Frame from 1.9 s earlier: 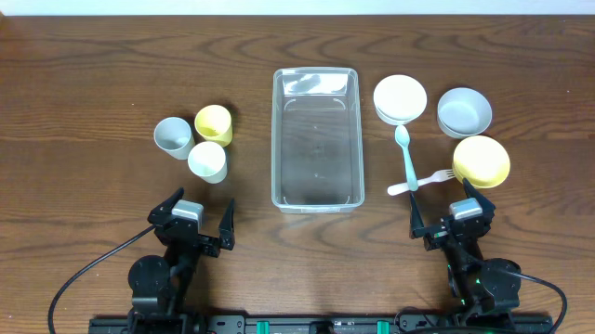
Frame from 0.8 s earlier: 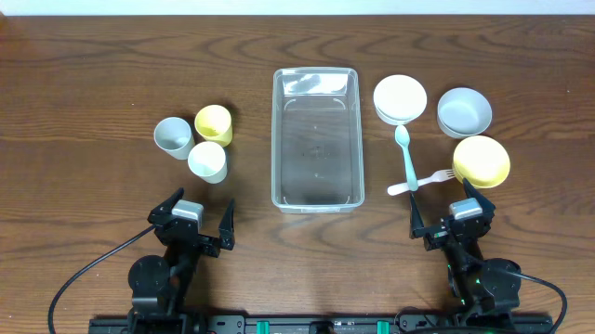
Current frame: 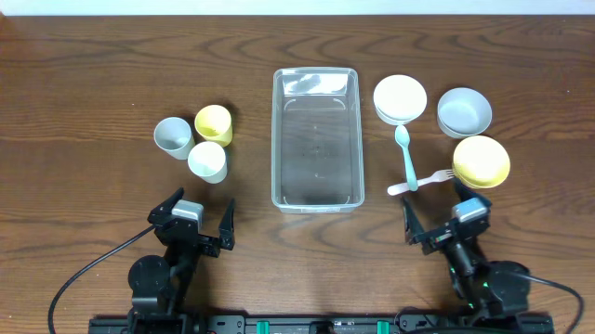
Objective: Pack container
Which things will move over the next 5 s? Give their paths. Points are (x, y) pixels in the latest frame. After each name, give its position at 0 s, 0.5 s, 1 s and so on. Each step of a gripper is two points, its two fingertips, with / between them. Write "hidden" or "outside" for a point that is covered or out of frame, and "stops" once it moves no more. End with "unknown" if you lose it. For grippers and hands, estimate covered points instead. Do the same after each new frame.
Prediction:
yellow bowl: (481, 161) (481, 161) (481, 161) (481, 161) (479, 155) (476, 151) (475, 150) (475, 150) (476, 152) (475, 161) (464, 156)
robot's right gripper: (404, 197)/(453, 178) (441, 135)/(496, 132) (428, 152)/(472, 167) (500, 181)/(529, 217) (487, 186)/(509, 216) (477, 181)/(501, 211) (477, 158)/(503, 184) (489, 163)/(511, 189) (487, 168)/(503, 188) (492, 182)/(492, 182) (479, 179)/(479, 179)

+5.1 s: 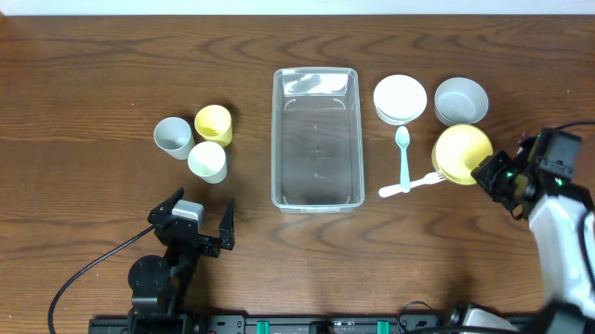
yellow bowl: (462, 154) (396, 132) (337, 105) (320, 103) (306, 104) (301, 113) stops
grey bowl: (461, 102) (461, 102) (461, 102) (461, 102) (461, 102) (461, 102) (461, 102) (461, 102) (461, 102) (459, 105) (453, 112)
robot's right gripper: (479, 169)/(479, 169) (413, 140)/(413, 140) (357, 107)/(357, 107) (335, 101)/(335, 101) (328, 103)/(331, 103) (320, 111)/(330, 110) (375, 61)/(402, 66) (476, 94)/(499, 111) (464, 116)/(482, 130) (465, 121)/(477, 131) (468, 132)/(468, 132)

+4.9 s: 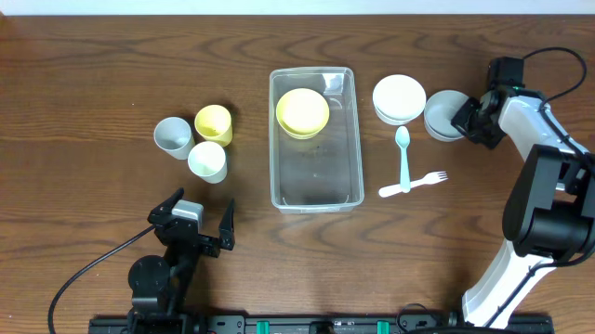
grey bowl: (449, 116) (470, 98) (363, 66) (297, 92) (289, 100) (295, 107) (300, 110) stops
robot's right gripper: (468, 131)/(468, 131) (491, 112)/(491, 112) (386, 56)/(386, 56) (305, 99)/(305, 99) (311, 101)/(311, 101) (311, 105)/(333, 109) (348, 83)/(374, 89) (414, 90)/(433, 98) (412, 107)/(427, 113) (417, 115)/(419, 115) (420, 112)/(420, 112)

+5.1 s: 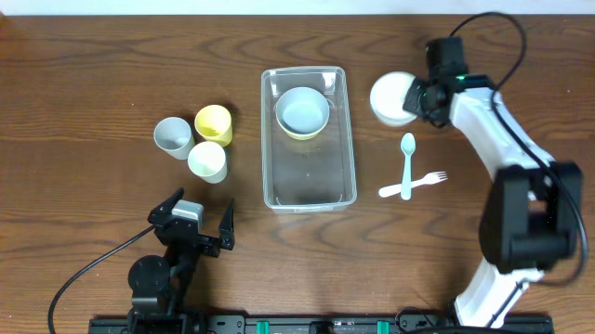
white bowl: (396, 98) (363, 59) (320, 85) (303, 103) (303, 109) stops
robot's right gripper: (423, 102)/(423, 102) (390, 62)/(390, 62) (329, 90)/(329, 90) (316, 94)/(335, 96) (343, 103)/(365, 105) (394, 150)/(418, 155) (399, 166)/(417, 170) (403, 169)/(419, 173) (403, 168)/(414, 170) (406, 168)/(411, 169) (403, 161)/(407, 162)

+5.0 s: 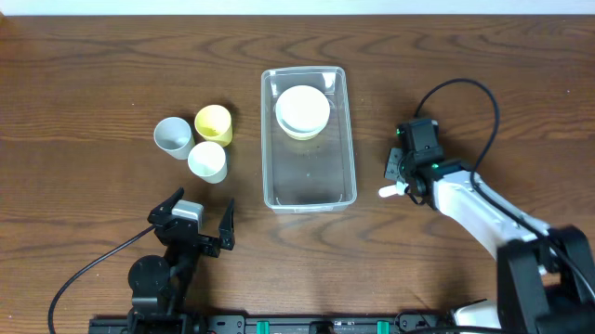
light blue spoon: (403, 161) (379, 122) (355, 104) (340, 96) (335, 103) (332, 112) (329, 121) stops
robot's right gripper: (403, 161)/(407, 162) (375, 123)/(380, 124) (350, 106)/(355, 107) (334, 88)/(339, 89) (325, 96)/(345, 100) (322, 110)/(349, 114) (397, 120)/(435, 139) (403, 171)/(433, 193) (407, 182)/(433, 203) (416, 180)/(440, 200) (419, 168)/(437, 183)

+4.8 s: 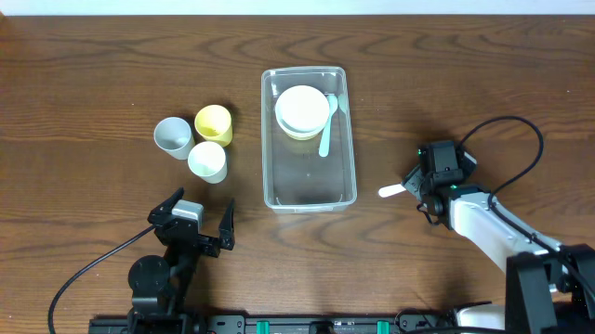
white plastic fork: (413, 184) (412, 181) (409, 180) (401, 150) (380, 105) (356, 109) (337, 123) (326, 137) (321, 145) stops
robot's right gripper: (417, 177)/(438, 195) (424, 166)/(432, 173) (425, 167)/(426, 168) (406, 127)/(406, 127) (379, 75)/(380, 75) (350, 83)/(350, 83) (335, 89)/(335, 89) (325, 89)/(350, 86) (352, 71)/(382, 76) (441, 101)/(475, 131) (477, 117)/(506, 154)

